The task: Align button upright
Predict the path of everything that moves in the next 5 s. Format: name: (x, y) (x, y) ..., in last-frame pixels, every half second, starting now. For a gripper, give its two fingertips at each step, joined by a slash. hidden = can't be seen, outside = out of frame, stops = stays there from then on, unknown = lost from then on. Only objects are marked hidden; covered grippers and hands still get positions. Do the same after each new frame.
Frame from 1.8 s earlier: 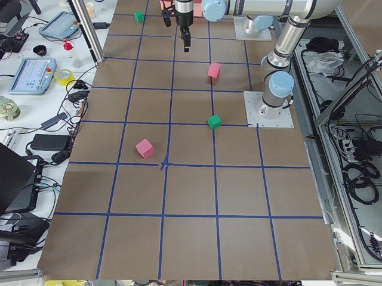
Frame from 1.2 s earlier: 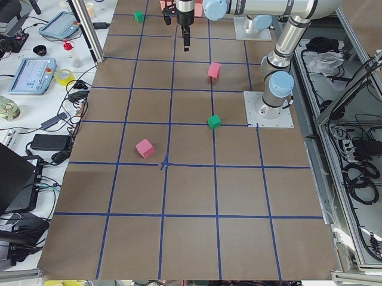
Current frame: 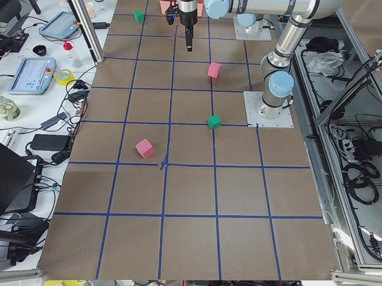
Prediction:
robot's left gripper: (190, 52)/(191, 40) (191, 52)/(191, 41) (192, 52)/(192, 40) (191, 51)/(191, 39) (191, 52)/(191, 40) (191, 52)/(191, 40) (193, 55)/(193, 42) (196, 58)/(196, 46) (196, 58)/(196, 46) (198, 55)/(199, 44) (200, 56)/(200, 45)
robot's right gripper: outside (177, 1)/outside (178, 3)/outside (179, 4)/outside (180, 6)/outside (180, 6)/(180, 0) (180, 6)/(180, 0) (181, 7)/(181, 1) (182, 8)/(181, 2) (183, 7)/(183, 3) outside

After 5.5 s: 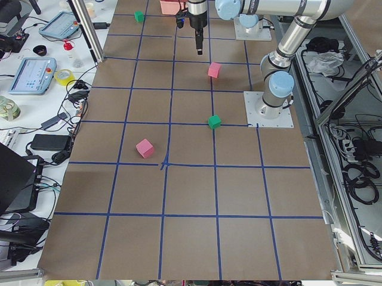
black push button with yellow cap: hidden hidden (175, 44) (176, 47) (178, 53) (180, 59) stops
robot's left gripper: (200, 55)/(200, 44) (199, 52)/(201, 41) (204, 54)/(205, 43) (210, 59)/(210, 48) (214, 64)/(213, 53) (214, 66)/(213, 55) (211, 68)/(211, 56) (210, 69)/(210, 57) (206, 66)/(207, 54) (203, 66)/(204, 54) (199, 67)/(201, 56)
robot's right gripper: outside (168, 6)/(168, 2) (172, 36)/(173, 32) (176, 56)/(177, 52) (178, 60)/(179, 56) (180, 62)/(181, 57) (178, 60)/(180, 51) (169, 34)/(170, 26) outside outside outside

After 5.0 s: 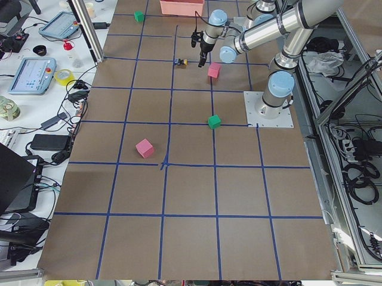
robot's left gripper: (200, 67)/(201, 56) (196, 67)/(198, 56) (191, 67)/(193, 56) (188, 68)/(190, 57) (186, 67)/(187, 57) (184, 67)/(186, 57) (185, 67)/(186, 60) (186, 65)/(187, 60) (187, 62)/(187, 57) (189, 58)/(189, 53) (189, 56)/(188, 51)

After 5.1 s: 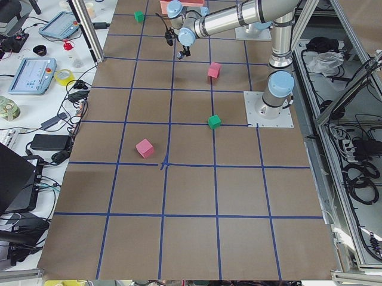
robot's left gripper: (189, 55)/(188, 50) (193, 52)/(191, 48) (194, 47)/(190, 43) (193, 47)/(187, 44) (191, 50)/(185, 48) (190, 51)/(184, 49) (190, 52)/(185, 50) (191, 53)/(181, 49) (185, 51)/(173, 47) (175, 51)/(161, 45) (166, 69)/(157, 56)

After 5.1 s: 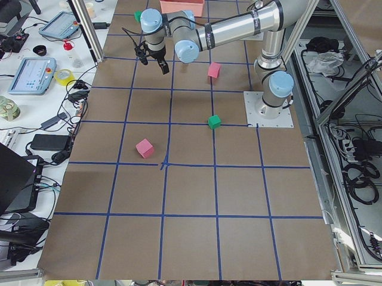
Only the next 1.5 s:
robot's left gripper: (165, 73)/(157, 60) (172, 74)/(169, 61) (178, 63)/(177, 51) (181, 54)/(181, 42)

